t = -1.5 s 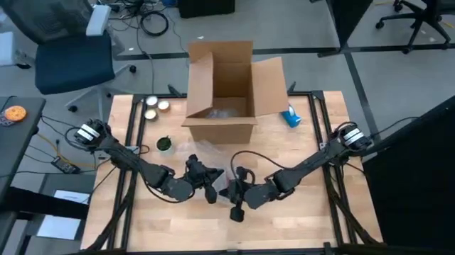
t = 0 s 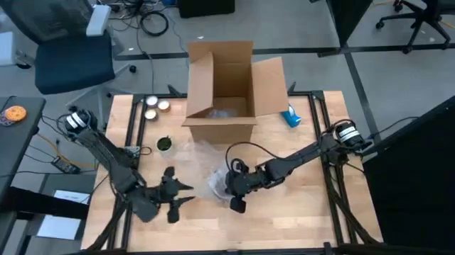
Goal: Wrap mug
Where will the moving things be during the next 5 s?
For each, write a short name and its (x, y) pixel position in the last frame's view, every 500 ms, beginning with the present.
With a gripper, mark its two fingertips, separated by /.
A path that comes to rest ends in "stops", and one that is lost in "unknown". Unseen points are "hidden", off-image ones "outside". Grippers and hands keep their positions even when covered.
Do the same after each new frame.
pink mug: (225, 185) (228, 183) (231, 180) (232, 181) (234, 181) (235, 182) (235, 182) hidden hidden hidden hidden
clear bubble wrap sheet: (203, 171) (209, 173) (216, 174) (216, 175) (216, 177) (215, 178) (215, 178) (217, 178) stops
left gripper: (194, 188)/(196, 197) (207, 190)/(209, 196) (221, 192)/(221, 194) (217, 184)/(218, 188) (210, 174)/(211, 180) (204, 166)/(205, 175) stops
right gripper: (225, 190)/(226, 193) (227, 186)/(229, 189) (230, 183)/(231, 186) (230, 181)/(232, 184) stops

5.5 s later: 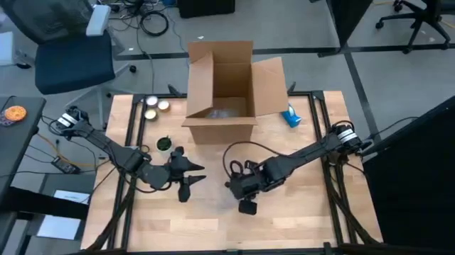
clear bubble wrap sheet: (222, 180) (223, 181) (224, 182) (225, 184) (226, 188) (227, 191) (228, 196) (228, 199) stops
left gripper: (205, 168)/(207, 176) (205, 169)/(207, 178) (205, 170)/(207, 179) (206, 172)/(207, 181) (207, 181)/(208, 189) (209, 189)/(209, 196) (202, 201)/(200, 208) (200, 195)/(197, 201) (198, 190)/(195, 196) (198, 191)/(196, 196) (199, 195)/(199, 198)
right gripper: (233, 182)/(235, 186) (236, 182)/(237, 186) (237, 182)/(238, 186) (237, 183)/(239, 187) (239, 183)/(241, 186) stops

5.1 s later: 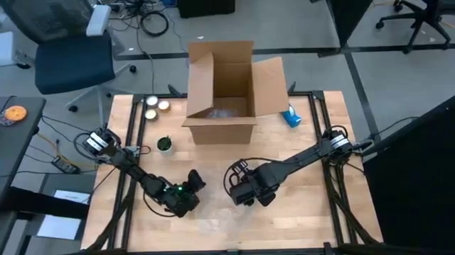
pink mug: (250, 178) (253, 179) (255, 181) (257, 181) (256, 181) (242, 176) (227, 172) stops
left gripper: (200, 196)/(199, 198) (213, 194)/(213, 196) (225, 187)/(225, 189) (230, 185)/(230, 187) (224, 197)/(224, 199) (217, 194)/(217, 196) (215, 194)/(215, 196) stops
right gripper: (239, 182)/(244, 186) (239, 187)/(245, 192) (255, 211)/(261, 215) (251, 208)/(257, 220) (248, 195)/(256, 201) (237, 179)/(245, 184) (221, 172)/(230, 176) (234, 187)/(241, 193) (242, 210)/(247, 219) (244, 215)/(247, 226) (238, 209)/(240, 217)

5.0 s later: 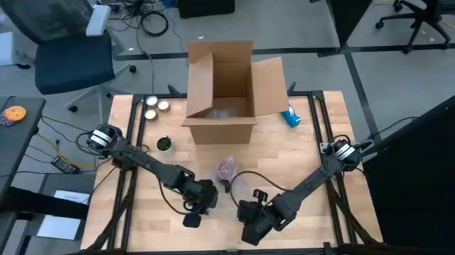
clear bubble wrap sheet: (223, 200) (221, 199) (220, 198) (220, 198) (220, 196) (220, 195) (220, 194) (224, 192) (228, 189) (232, 186) (233, 184)
left gripper: (214, 193)/(213, 198) (202, 193)/(200, 200) (188, 210)/(187, 218) (180, 218)/(179, 226) (182, 217)/(181, 226) (184, 217)/(184, 225) (190, 218)/(188, 226) (199, 207)/(198, 213) (209, 192)/(209, 197) (220, 178)/(220, 180) (225, 174)/(225, 176)
right gripper: (238, 209)/(240, 217) (237, 211)/(238, 215) (236, 211)/(237, 213) (236, 210)/(238, 213) (237, 207)/(238, 209) (237, 205)/(239, 207) (237, 205)/(239, 207) (239, 204)/(240, 206) (241, 203)/(242, 205) (243, 201)/(244, 204) (243, 196)/(244, 198)

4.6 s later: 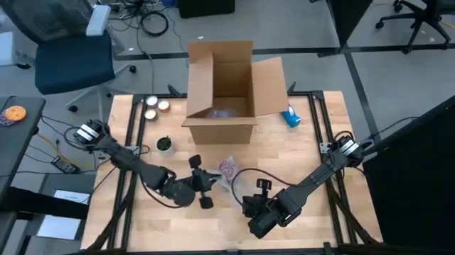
left gripper: (222, 175)/(222, 177) (226, 174)/(226, 176) (231, 172)/(231, 174) (233, 172)/(233, 174) (234, 173)/(234, 175) (234, 180)/(234, 182) (233, 194)/(233, 197) (233, 196)/(233, 198) (233, 189)/(233, 191) (234, 179)/(234, 182) (236, 166)/(236, 170)
right gripper: (243, 201)/(245, 203) (243, 194)/(244, 196) (242, 187)/(243, 189) (241, 183)/(241, 185) (240, 179)/(241, 182) (238, 175)/(239, 177) stops

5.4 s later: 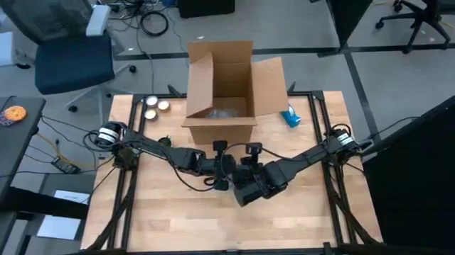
clear bubble wrap sheet: (230, 177) (229, 177) (228, 178) (229, 179) (229, 179) (231, 179) (232, 177) (236, 179) (239, 181) (238, 178) (237, 177)
left gripper: (237, 169)/(237, 172) (234, 168)/(234, 172) (226, 165)/(226, 172) (205, 169)/(204, 180) (201, 198)/(199, 207) (201, 208)/(200, 217) (209, 194)/(210, 202) (217, 177)/(219, 185) (222, 166)/(224, 175) stops
right gripper: (232, 169)/(232, 171) (227, 169)/(227, 171) (226, 169)/(227, 171) (223, 168)/(225, 172) (218, 170)/(223, 174) (220, 170)/(226, 173) (222, 168)/(229, 171) (226, 170)/(233, 173) (229, 172)/(236, 175) (228, 169)/(235, 172) (227, 167)/(234, 171)

